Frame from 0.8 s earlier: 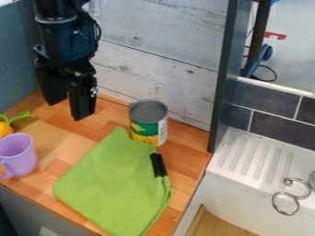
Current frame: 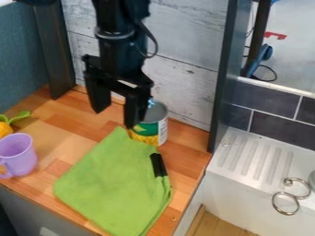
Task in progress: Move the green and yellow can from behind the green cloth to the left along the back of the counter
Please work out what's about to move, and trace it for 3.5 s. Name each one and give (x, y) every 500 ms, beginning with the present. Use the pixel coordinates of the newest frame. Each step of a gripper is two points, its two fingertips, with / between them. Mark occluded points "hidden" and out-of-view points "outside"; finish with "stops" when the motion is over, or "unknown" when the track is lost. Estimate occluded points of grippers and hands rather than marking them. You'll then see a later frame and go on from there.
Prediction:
green and yellow can: (149, 123) (149, 123) (149, 123) (149, 123) (148, 123) (129, 115) (108, 107) (98, 99)
black robot gripper: (100, 111)/(130, 127) (137, 113)/(164, 129) (155, 116)/(179, 132) (162, 127)/(186, 140) (169, 132)/(194, 142) (137, 116)/(162, 124) (83, 97)/(109, 104) (66, 90)/(97, 96)

